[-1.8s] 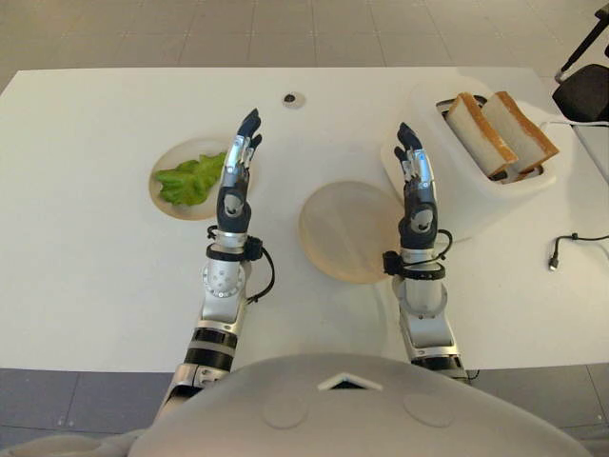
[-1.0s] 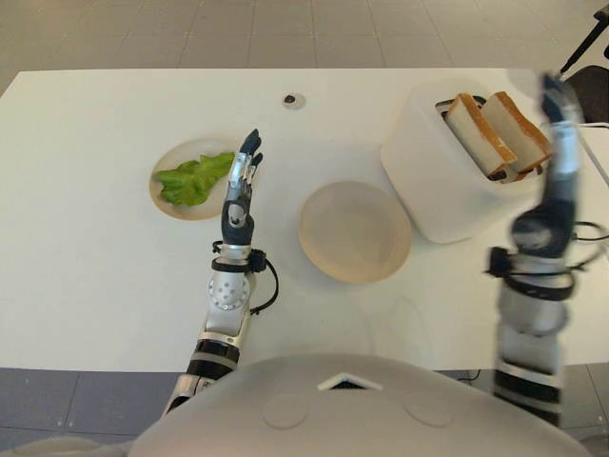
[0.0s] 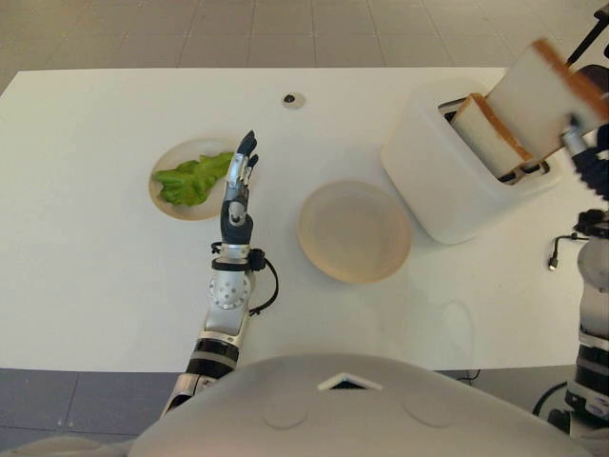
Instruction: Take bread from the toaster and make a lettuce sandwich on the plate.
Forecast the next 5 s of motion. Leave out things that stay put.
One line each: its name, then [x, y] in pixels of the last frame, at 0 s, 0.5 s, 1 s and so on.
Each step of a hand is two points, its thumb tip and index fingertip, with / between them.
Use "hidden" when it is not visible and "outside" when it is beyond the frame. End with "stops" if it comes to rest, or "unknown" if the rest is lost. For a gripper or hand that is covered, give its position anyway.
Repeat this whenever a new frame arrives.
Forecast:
white bread slice: [542, 103] [413, 193] [352, 227] [348, 230] [351, 233] stops
green lettuce leaf: [193, 178] [193, 178] [193, 178] [199, 179] [258, 198] [350, 231] [354, 241] [330, 241] [284, 230] [259, 239] [239, 247]
left robot hand: [236, 210]/[252, 132] [221, 189]/[215, 117] [216, 191]/[191, 141] [205, 183]/[191, 164] [252, 197]/[253, 180] [343, 238]/[348, 203] [343, 242]/[350, 198] [315, 235]/[322, 185] [269, 224]/[271, 173] [237, 240]/[230, 185] [219, 248]/[205, 189]
right robot hand: [572, 117]/[592, 101] [438, 192]/[453, 174] [385, 223]/[388, 205] [389, 223]/[378, 187] [408, 215]/[388, 163] [435, 202]/[410, 146] [472, 183]/[475, 125] [503, 166]/[533, 106] [498, 166]/[527, 104] [502, 168]/[533, 103] [505, 170]/[537, 103]

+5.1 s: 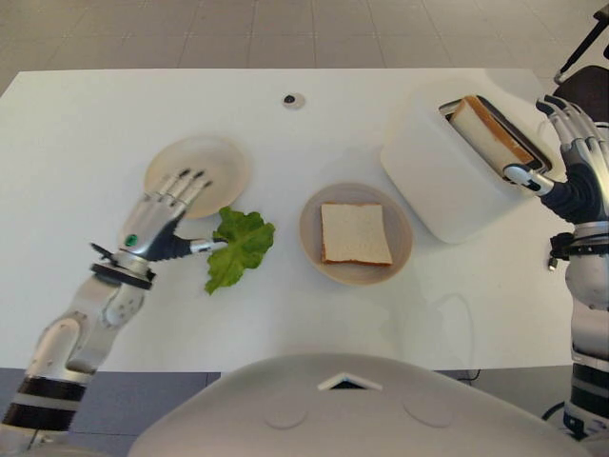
white bread slice: [488, 141] [488, 141] [488, 141] [488, 141] [488, 141] [488, 141] [488, 141] [490, 136] [450, 163] [381, 214] [367, 214]
green lettuce leaf: [239, 247] [245, 245] [249, 245] [249, 245] [254, 239] [328, 235] [357, 234] [359, 234] [356, 234] [353, 234] [355, 227]
left robot hand: [227, 244]/[211, 183] [239, 241]/[237, 208] [255, 230]/[259, 214] [260, 253]/[254, 210] [248, 250]/[250, 223] [313, 238]/[320, 217] [350, 251]/[358, 204] [336, 240]/[336, 177] [318, 242]/[319, 166] [316, 266]/[325, 171] [346, 288]/[369, 217]
right robot hand: [504, 170]/[537, 104] [504, 169]/[534, 101] [501, 164]/[531, 96] [498, 162]/[526, 94] [498, 163]/[525, 95] [499, 159]/[528, 91] [500, 158]/[530, 91] [497, 151]/[523, 110] [458, 166]/[481, 148] [396, 200]/[418, 191] [382, 207]/[402, 201]

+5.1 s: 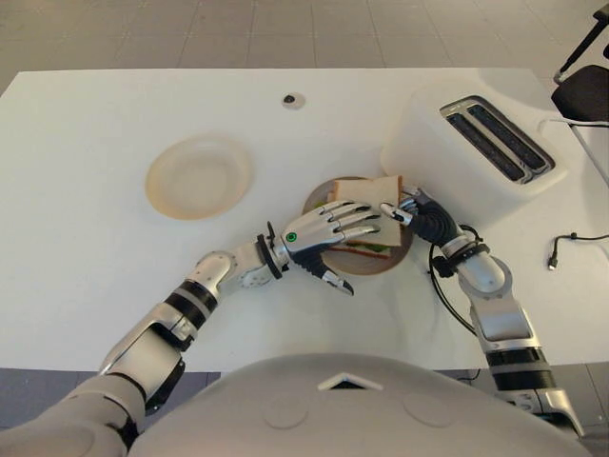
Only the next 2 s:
white bread slice: [360, 226] [334, 224] [332, 205] [330, 186] [329, 175]
white bread slice: [367, 211] [338, 216] [335, 197] [332, 179] [330, 168]
green lettuce leaf: [356, 226] [332, 222] [330, 203] [328, 184] [327, 172]
round beige plate: [358, 226] [333, 224] [332, 204] [332, 184] [331, 172]
white toaster: [473, 159] [485, 149] stops
left robot hand: [353, 292]/[380, 228] [328, 265]/[343, 237] [300, 260]/[325, 214] [272, 256]/[308, 191] [255, 253]/[298, 177]
right robot hand: [382, 207]/[402, 201] [427, 209]/[415, 193] [427, 218]/[401, 175] [427, 226]/[388, 157] [427, 231]/[380, 146]

